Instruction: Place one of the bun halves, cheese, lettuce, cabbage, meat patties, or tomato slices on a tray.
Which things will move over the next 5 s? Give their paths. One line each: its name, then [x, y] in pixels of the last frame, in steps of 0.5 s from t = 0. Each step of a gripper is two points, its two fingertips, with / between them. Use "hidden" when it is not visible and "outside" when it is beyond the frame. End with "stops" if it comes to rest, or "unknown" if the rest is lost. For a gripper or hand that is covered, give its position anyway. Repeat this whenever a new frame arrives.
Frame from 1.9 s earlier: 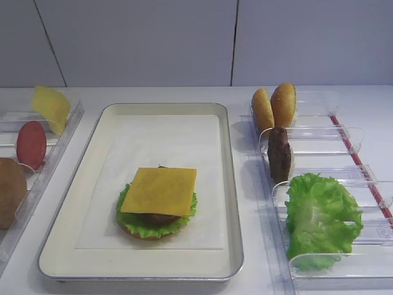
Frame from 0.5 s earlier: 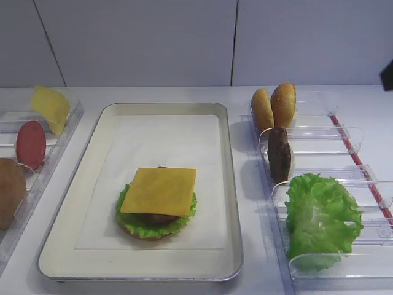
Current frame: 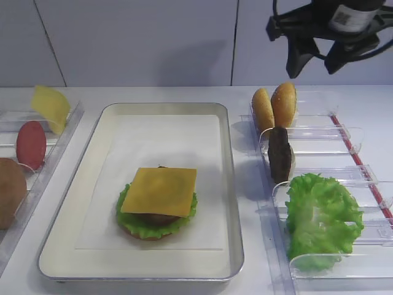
sesame top bun half: [263, 112] [263, 112] [263, 112] [263, 112] [263, 112] [264, 101] [242, 93] [215, 86] [194, 109] [175, 140] [160, 164]
robot's right gripper: [295, 71]/[327, 66] [269, 75]/[297, 72] [256, 89]/[282, 87] [249, 93]/[274, 93] [249, 105]/[269, 105] [254, 93]/[269, 93] [223, 47]/[239, 50] [205, 48]/[221, 55] [184, 102]/[197, 113] [182, 114]/[193, 126] [163, 148]/[173, 160]

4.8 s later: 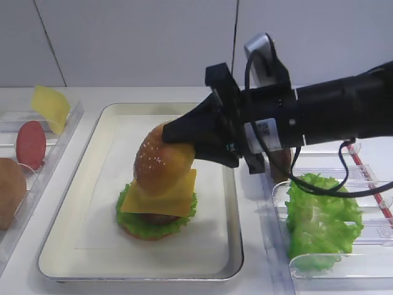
sesame top bun half: [164, 159] [155, 172] [152, 178] [153, 179] [154, 181] [154, 182] [156, 184] [158, 188] stops
robot's right gripper: [164, 135]/[175, 148] [153, 142]/[163, 155] [152, 155]/[162, 167] [155, 158]/[166, 169] [158, 161]/[169, 171] [159, 162]/[170, 172] [165, 167]/[182, 179] [172, 163]/[189, 176] [185, 152]/[201, 167] [196, 135]/[215, 146] [289, 139]/[317, 139]

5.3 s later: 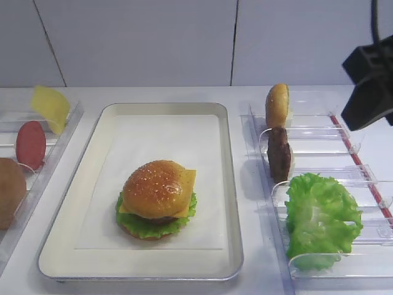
robot's right gripper: [361, 117]/outside outside outside stops

